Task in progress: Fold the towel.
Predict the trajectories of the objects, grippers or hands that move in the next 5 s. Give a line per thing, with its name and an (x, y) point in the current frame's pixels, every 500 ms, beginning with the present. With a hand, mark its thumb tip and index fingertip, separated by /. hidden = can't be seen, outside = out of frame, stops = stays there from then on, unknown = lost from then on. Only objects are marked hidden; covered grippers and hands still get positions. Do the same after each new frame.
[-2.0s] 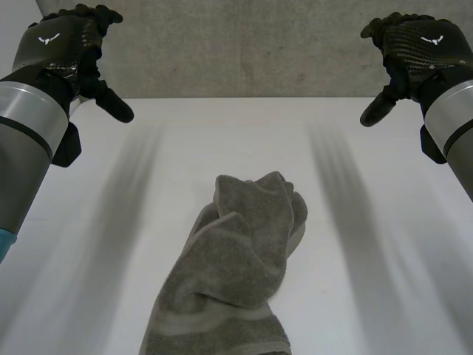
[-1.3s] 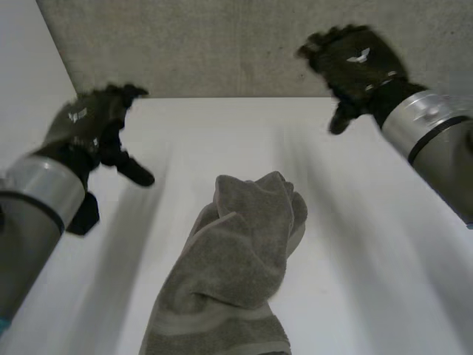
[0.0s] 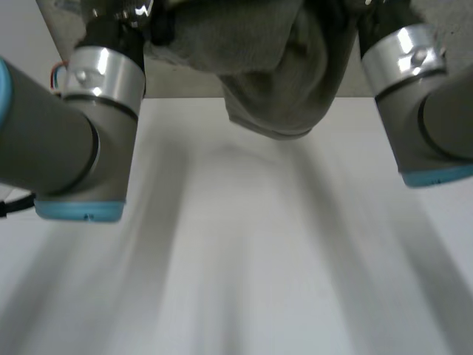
gray towel: (259, 52) (233, 169) (225, 194) (225, 195) (240, 190) (292, 159) (270, 92) (233, 189) (234, 189) (234, 189) (233, 150)
left robot hand: (161, 35)/(164, 11) (152, 170)/(155, 144) (143, 207)/(148, 163) (148, 229)/(153, 165) (148, 206)/(157, 181) (135, 135)/(149, 111) (155, 58)/(163, 35) (152, 191)/(159, 169) (145, 215)/(162, 161) (149, 207)/(161, 174) (126, 132)/(130, 106)
right robot hand: (342, 18)/(336, 0) (296, 187)/(265, 137) (313, 209)/(288, 154) (321, 196)/(307, 182) (346, 167)/(335, 154) (414, 101)/(396, 83) (383, 33)/(373, 11) (314, 212)/(299, 195) (313, 217)/(300, 202) (313, 219)/(301, 205) (358, 131)/(346, 116)

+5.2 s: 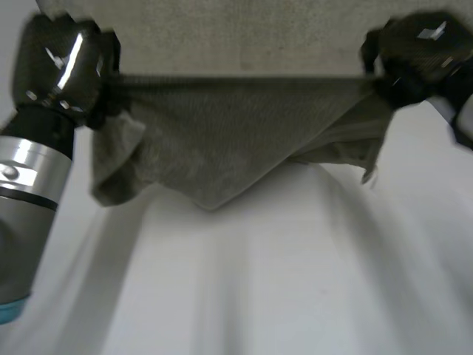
gray towel: (233, 131) (250, 196) (233, 166) (228, 161) (233, 172) stops
left robot hand: (115, 96)/(114, 70) (153, 143)/(160, 127) (130, 161)/(136, 141) (120, 172)/(124, 151) (118, 178)/(120, 157) (118, 180)/(120, 159) (119, 180)/(121, 160) stops
right robot hand: (381, 87)/(369, 72) (358, 135)/(345, 121) (339, 164)/(326, 148) (336, 193)/(323, 171) (343, 219)/(330, 191) (342, 231)/(330, 203) (343, 230)/(331, 201) (343, 232)/(329, 200) (343, 232)/(327, 198) (340, 231)/(327, 199) (342, 222)/(332, 200)

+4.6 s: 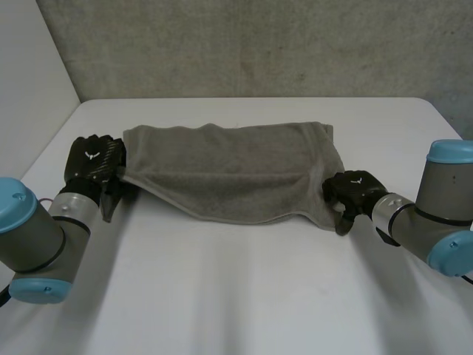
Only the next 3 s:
gray towel: (233, 172) (234, 172) (236, 172) (245, 184) (255, 189) (262, 184) (268, 179)
left robot hand: (120, 182)/(122, 162) (120, 182)/(122, 162) (120, 181)/(123, 162) (130, 198)/(137, 179) (146, 200)/(156, 177) (159, 184)/(170, 152) (173, 167)/(185, 127)
right robot hand: (339, 232)/(328, 200) (343, 219)/(332, 200) (345, 211)/(339, 196) (372, 212)/(367, 196) (384, 203)/(380, 179) (377, 185)/(373, 149) (369, 167)/(366, 118)

